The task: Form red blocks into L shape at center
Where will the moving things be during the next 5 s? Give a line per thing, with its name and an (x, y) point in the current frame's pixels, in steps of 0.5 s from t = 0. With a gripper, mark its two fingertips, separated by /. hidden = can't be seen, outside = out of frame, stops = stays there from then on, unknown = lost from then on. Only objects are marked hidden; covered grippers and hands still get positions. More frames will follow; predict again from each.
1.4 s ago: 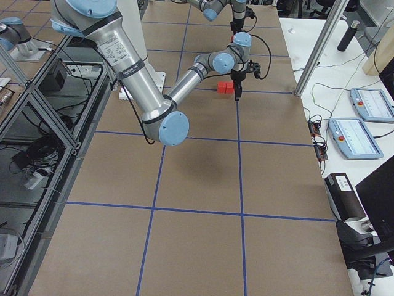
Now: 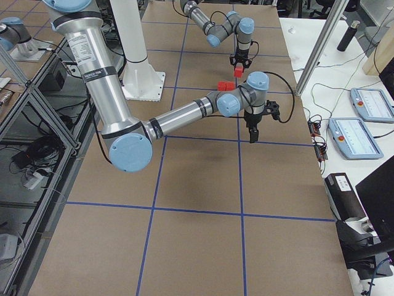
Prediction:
red block: (238, 72) (236, 74) (234, 76) (232, 78) (232, 80) (231, 80) stops
robot's left gripper: (235, 70)/(242, 72) (232, 74)/(240, 75) (229, 76)/(236, 77) (228, 77)/(236, 78) (228, 79)/(235, 79) (227, 78)/(234, 79) stops

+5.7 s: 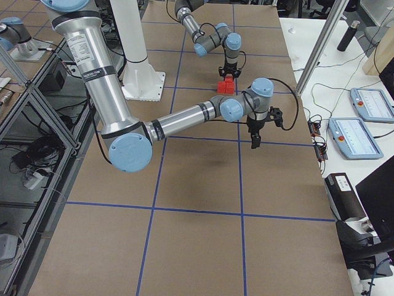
robot's left gripper: (225, 80)/(232, 81) (222, 79)/(235, 80) (222, 77)/(235, 78) (222, 62)/(235, 64) (231, 42)/(243, 46) (238, 22)/(246, 28) outside/(243, 4) outside outside outside outside
robot's right gripper: (250, 133)/(253, 148) (250, 133)/(253, 148) (250, 133)/(253, 148) (251, 132)/(254, 147) (252, 131)/(256, 146) (254, 142)/(257, 158) (255, 148)/(257, 165) (255, 151)/(255, 169) (249, 163)/(248, 182) (239, 177)/(237, 198) (231, 177)/(230, 199)

